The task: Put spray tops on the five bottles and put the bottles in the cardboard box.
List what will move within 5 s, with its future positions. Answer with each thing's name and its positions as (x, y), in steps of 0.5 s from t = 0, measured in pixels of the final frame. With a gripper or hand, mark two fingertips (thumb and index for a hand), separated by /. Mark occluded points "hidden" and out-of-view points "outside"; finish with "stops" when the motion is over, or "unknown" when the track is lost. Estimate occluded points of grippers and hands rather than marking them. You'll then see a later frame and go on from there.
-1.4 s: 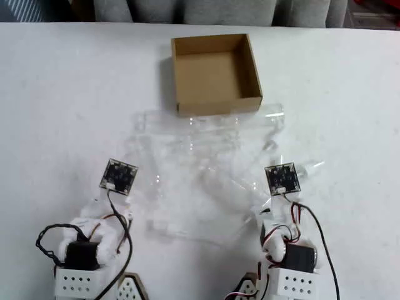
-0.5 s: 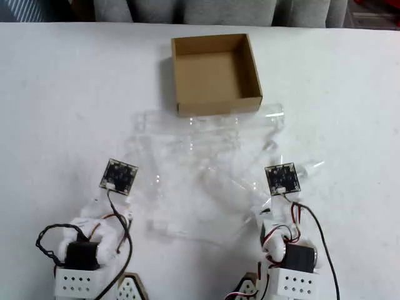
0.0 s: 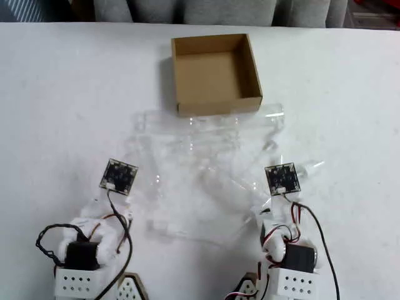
clear plastic bottle: (233, 187) (233, 187) (233, 187) (233, 187) (233, 187) (233, 187) (233, 187) (233, 187) (233, 187) (231, 187) (209, 174)
left gripper: (119, 220)/(126, 223) (123, 209)/(129, 212) (127, 197)/(132, 202) (134, 186)/(138, 193) (152, 175)/(161, 195) (179, 179)/(177, 204) (214, 179)/(203, 204) (238, 175)/(226, 202) (239, 176)/(223, 207) (236, 176)/(221, 201) (216, 161)/(215, 189)
right gripper: (265, 211)/(273, 209) (276, 211)/(284, 209) (287, 211)/(295, 209) (298, 214)/(307, 213) (313, 229)/(321, 230) (336, 237)/(347, 241) (346, 240)/(359, 245) stops

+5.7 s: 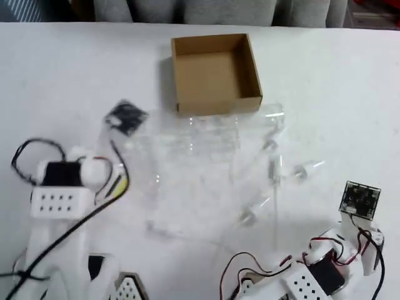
clear plastic bottle: (103, 180) (100, 182) (104, 186) (106, 184) (106, 184) (106, 184) (102, 185) (97, 185) (91, 185) (86, 185) (85, 185)
left gripper: (95, 175)/(119, 193) (89, 178)/(119, 180) (94, 181)/(127, 186) (90, 176)/(134, 180) (90, 174)/(136, 181) (92, 175)/(137, 185) (91, 174)/(138, 182) (85, 176)/(127, 181) (79, 177)/(117, 180) (74, 177)/(107, 177) (72, 175)/(105, 172)
right gripper: (334, 235)/(348, 239) (305, 228)/(319, 229) (303, 226)/(317, 227) (303, 226)/(317, 227) (303, 226)/(317, 227) (303, 226)/(317, 227) (303, 226)/(317, 227) (300, 223)/(320, 223) (296, 220)/(324, 219) (287, 215)/(320, 208) (248, 216)/(276, 195)

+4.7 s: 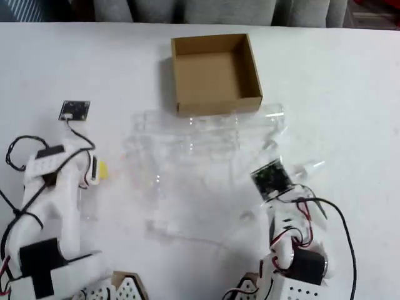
clear plastic bottle: (85, 185) (84, 184) (83, 183) (83, 183) (83, 183) (83, 183) (83, 183) (103, 172) (127, 159) (150, 147) (157, 152)
white spray top with tube: (177, 233) hidden hidden hidden hidden hidden hidden hidden hidden (216, 39) (191, 45)
left gripper: (72, 176)/(106, 173) (72, 174)/(105, 172) (71, 173)/(105, 170) (71, 172)/(105, 170) (71, 172)/(105, 170) (71, 172)/(105, 170) (71, 172)/(105, 169) (92, 157)/(126, 158) (115, 140)/(151, 145) (139, 124)/(175, 132) (147, 129)/(181, 139)
right gripper: (270, 208)/(306, 191) (228, 224)/(251, 199) (187, 239)/(195, 208) (167, 243)/(172, 209) (164, 244)/(170, 210) (159, 238)/(164, 219) (186, 203)/(195, 191) (193, 144)/(210, 136) (195, 83)/(223, 77) (197, 22)/(236, 19) (173, 30)/(207, 26)

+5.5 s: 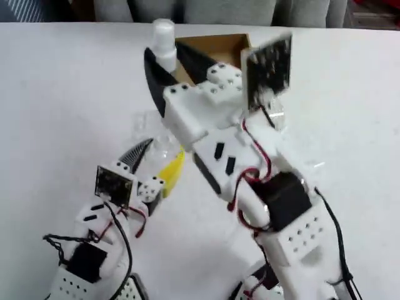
white spray top with tube: (165, 52) (168, 57) (169, 65) (163, 93) (158, 122) (165, 129) (167, 132) (165, 132) (166, 134) stops
right gripper: (147, 47)/(174, 41) (151, 51)/(177, 46) (153, 59)/(178, 55) (149, 91)/(171, 86) (146, 122)/(166, 117) (157, 132)/(202, 115) (179, 121)/(205, 112) (182, 117)/(189, 115) (186, 125)/(193, 122) (245, 100)/(255, 97) (249, 101)/(260, 99)

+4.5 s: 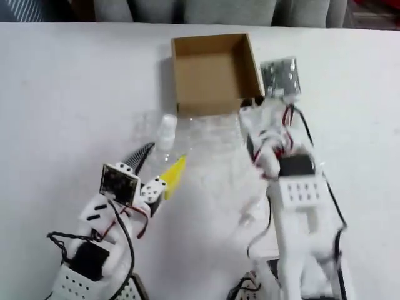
brown cardboard box: (216, 75) (216, 75) (215, 76) (212, 85) (212, 91) (212, 93) stops
clear plastic bottle: (163, 163) (165, 163) (165, 163) (159, 158) (154, 152) (152, 148) (154, 138) (168, 104) (183, 71) (188, 61) (190, 56)
white spray top with tube: (166, 135) (168, 136) (168, 136) (162, 131) (156, 126) (153, 122) (153, 112) (170, 76) (186, 39) (191, 28) (193, 24)
clear plastic bottle: (251, 120) (251, 121) (251, 123) (251, 140) (252, 151) (252, 152) (253, 153) (254, 152) stops
clear plastic bottle: (171, 123) (171, 123) (171, 124) (169, 132) (167, 137) (166, 139) stops
clear plastic bottle: (205, 145) (205, 145) (205, 147) (210, 163) (214, 173) (216, 176) (218, 178) stops
left gripper: (155, 142)/(186, 155) (157, 143)/(187, 156) (157, 143)/(187, 156) (151, 138)/(182, 150) (145, 131)/(178, 142) (141, 125)/(177, 135) (142, 114)/(179, 123) (157, 82)/(192, 92) (173, 51)/(204, 61) (178, 41)/(207, 49) (182, 36)/(208, 43)
right gripper: (245, 100)/(255, 97) (249, 101)/(260, 99) (251, 106)/(261, 104) (252, 114)/(261, 111) (254, 115)/(263, 112) (257, 111)/(266, 108) (262, 113)/(271, 111) (271, 140)/(280, 139) (280, 168)/(289, 167) (281, 173)/(290, 173) (279, 173)/(289, 173)

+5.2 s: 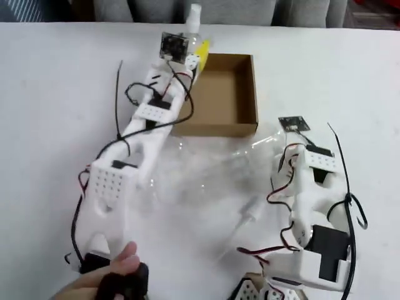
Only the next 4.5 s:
clear plastic bottle: (191, 54) (189, 60) (189, 59) (189, 59) (189, 61) stops
white spray top with tube: (194, 22) (193, 29) (193, 29) (193, 28) (191, 32) (189, 36) stops
left gripper: (183, 34)/(208, 40) (183, 37)/(208, 43) (182, 37)/(207, 43) (182, 37)/(208, 43) (178, 42)/(217, 54) (177, 43)/(216, 53) (170, 46)/(215, 59) (153, 68)/(195, 80) (129, 104)/(162, 111) (105, 139)/(130, 142)
human hand: (120, 297)/(138, 260) (116, 287)/(132, 261) (115, 281)/(134, 269) (112, 286)/(129, 271) (111, 287)/(127, 272) (105, 286)/(122, 269) outside outside outside outside

